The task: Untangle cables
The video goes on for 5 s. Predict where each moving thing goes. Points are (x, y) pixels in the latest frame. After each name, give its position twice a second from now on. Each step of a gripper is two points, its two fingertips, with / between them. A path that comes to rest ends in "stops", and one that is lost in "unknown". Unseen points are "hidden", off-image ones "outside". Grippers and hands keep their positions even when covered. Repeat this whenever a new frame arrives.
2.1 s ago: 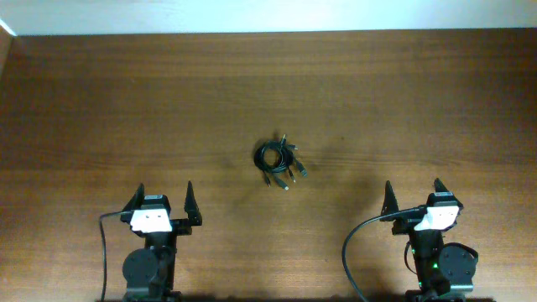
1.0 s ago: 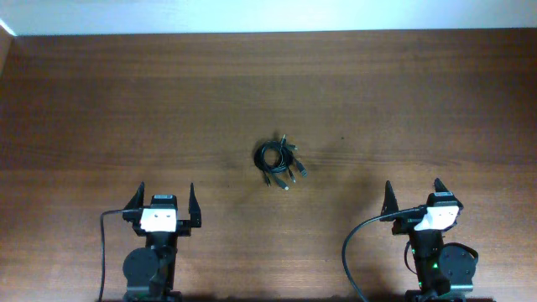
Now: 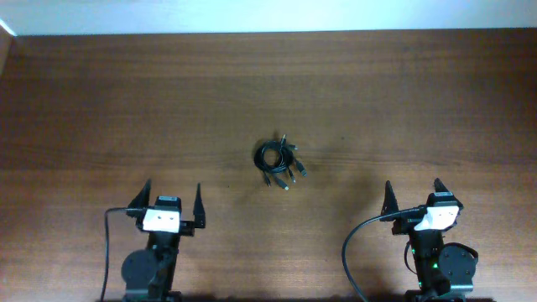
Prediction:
thin black cable: (277, 159) (277, 159) (277, 159) (277, 159) (277, 159) (277, 159) (277, 159) (277, 158) (275, 153) (302, 148) (323, 143)
coiled black USB cable bundle: (278, 161) (278, 161) (278, 161) (278, 161) (278, 161) (278, 161) (278, 161) (277, 160) (275, 157) (301, 156) (321, 155)
robot's left gripper: (151, 180)/(197, 184) (140, 134)/(199, 156) (199, 122)/(237, 127) (226, 142)/(263, 147) (228, 144)/(264, 148) (246, 154)/(265, 154) (256, 151)/(269, 153) (260, 157)/(263, 157) (271, 139)/(271, 139) (312, 134)/(312, 134) (323, 122)/(323, 122)
robot's right gripper: (388, 182)/(433, 180) (388, 182)/(433, 180) (388, 182)/(433, 180) (376, 185)/(417, 177) (406, 214)/(459, 196) (369, 178)/(394, 186) (367, 178)/(390, 190) (367, 178)/(390, 190) (367, 177)/(390, 189) (369, 178)/(395, 191) (357, 160)/(380, 173)

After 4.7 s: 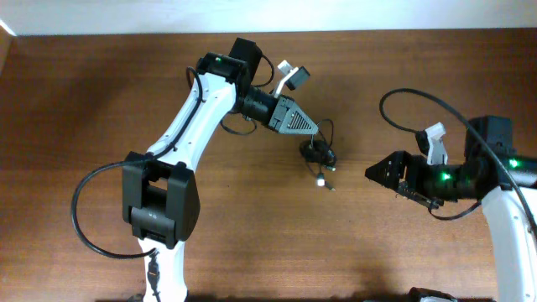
thin black cable: (321, 146) (325, 141) (331, 135) (329, 107) (323, 134) (306, 127) (289, 120) (304, 109) (287, 110) (259, 63) (201, 44)
coiled black USB cable bundle: (319, 156) (323, 154) (334, 147) (369, 137) (375, 154) (332, 153) (289, 151) (290, 172) (290, 178) stops
robot's left gripper: (317, 130)/(317, 130) (324, 119)/(324, 119) (327, 108)/(327, 108) (270, 72)/(270, 72) (249, 111)/(249, 111) (199, 109)/(199, 109) (285, 75)/(285, 75) (302, 49)/(302, 49) (300, 32)/(300, 32) outside outside
robot's right gripper: (368, 172)/(394, 187) (335, 152)/(361, 161) (323, 140)/(353, 152) (355, 132)/(386, 149) (363, 142)/(395, 163) (377, 148)/(408, 175) (351, 143)/(379, 165) (334, 124)/(359, 141) (319, 128)/(344, 143) (327, 135)/(350, 149) (328, 145)/(353, 156)

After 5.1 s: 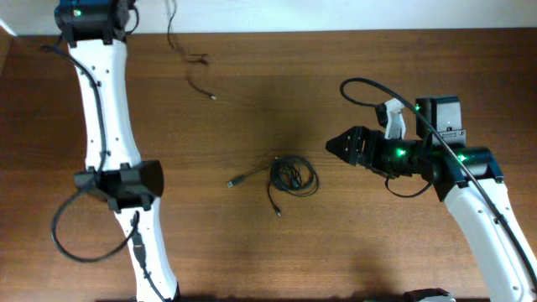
thin black cable: (185, 49) (124, 66) (126, 66) (114, 67) (102, 70) (102, 65) (102, 60) (103, 58) (103, 57) (108, 54) (111, 52)
robot's left gripper: outside (26, 46)/(62, 28) (91, 82)/(122, 68) (71, 90)/(100, 79) (64, 88)/(94, 71) (87, 91)/(89, 89) (67, 47)/(80, 35) (77, 91)/(101, 68) (87, 84)/(98, 76) (106, 55)/(116, 48) (86, 40)/(107, 17)
robot's right gripper: (328, 145)/(354, 157) (330, 147)/(356, 159) (322, 153)/(351, 162) (322, 155)/(351, 165) (324, 155)/(353, 165) (324, 155)/(353, 165) (324, 157)/(354, 167) stops

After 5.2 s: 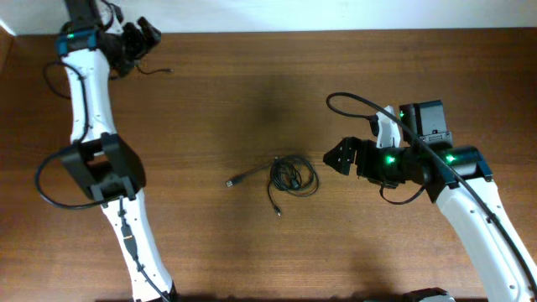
robot's left gripper: (137, 57)/(161, 35) (135, 87)/(159, 76) (168, 71)/(171, 70) (152, 73)/(152, 73) (148, 56)/(156, 54) (93, 82)/(99, 80) (105, 67)/(106, 66) (77, 77)/(111, 67) (146, 72)/(171, 58) (239, 125)/(270, 123) (204, 121)/(243, 123)
robot's right gripper: (326, 159)/(356, 169) (326, 160)/(356, 171) (326, 160)/(356, 171) (326, 161)/(356, 172) (326, 164)/(357, 176) (328, 164)/(360, 175) (328, 164)/(360, 175) (328, 163)/(360, 175) (329, 164)/(361, 176) (330, 163)/(362, 174) (353, 153)/(381, 173)

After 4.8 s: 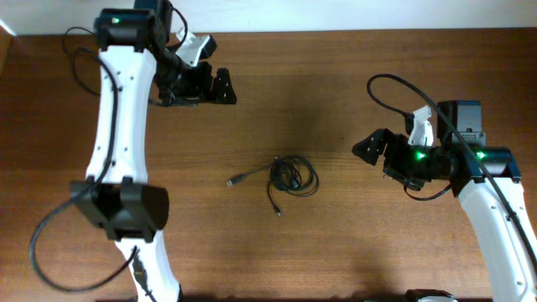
coiled black USB cable bundle: (289, 177) (289, 177) (289, 177) (289, 177) (299, 179) (311, 171) (322, 161) (333, 151) (334, 148) (332, 146) (337, 149)
robot's left gripper: (201, 103)/(237, 101) (252, 166)/(280, 167) (261, 176)/(273, 175) (271, 177)/(276, 176) (308, 159)/(308, 159) (338, 102)/(338, 102) (350, 66)/(350, 66) (346, 64)/(346, 64) (334, 51)/(334, 51) (303, 40)/(303, 40) (232, 78)/(233, 78)
robot's right gripper: (354, 150)/(382, 168) (353, 156)/(381, 176) (355, 157)/(383, 176) (355, 157)/(383, 177) (355, 159)/(384, 178) (345, 163)/(375, 179) (341, 142)/(369, 157) (337, 142)/(361, 158) (333, 150)/(359, 165) (350, 159)/(367, 170) (370, 148)/(370, 148)

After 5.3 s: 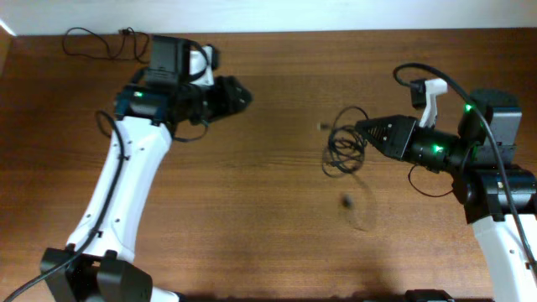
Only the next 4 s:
coiled black USB cable bundle: (346, 155) (347, 158) (341, 159) (347, 146) (350, 132) (290, 111) (285, 105) (298, 103) (310, 101)
robot's left gripper: (228, 103)/(247, 95) (302, 122)/(326, 138) (342, 125)/(346, 128) (354, 103)/(354, 103) (386, 84)/(386, 84) (293, 51)/(293, 51) (335, 49)/(335, 49) (326, 44)/(326, 44) (319, 40)/(319, 40)
robot's right gripper: (358, 124)/(358, 124) (361, 125)/(361, 125) (357, 132)/(357, 132) (363, 148)/(381, 163) (337, 135)/(354, 147) (359, 122)/(371, 136) (317, 120)/(331, 127) (322, 126)/(330, 129) (308, 128)/(325, 125)

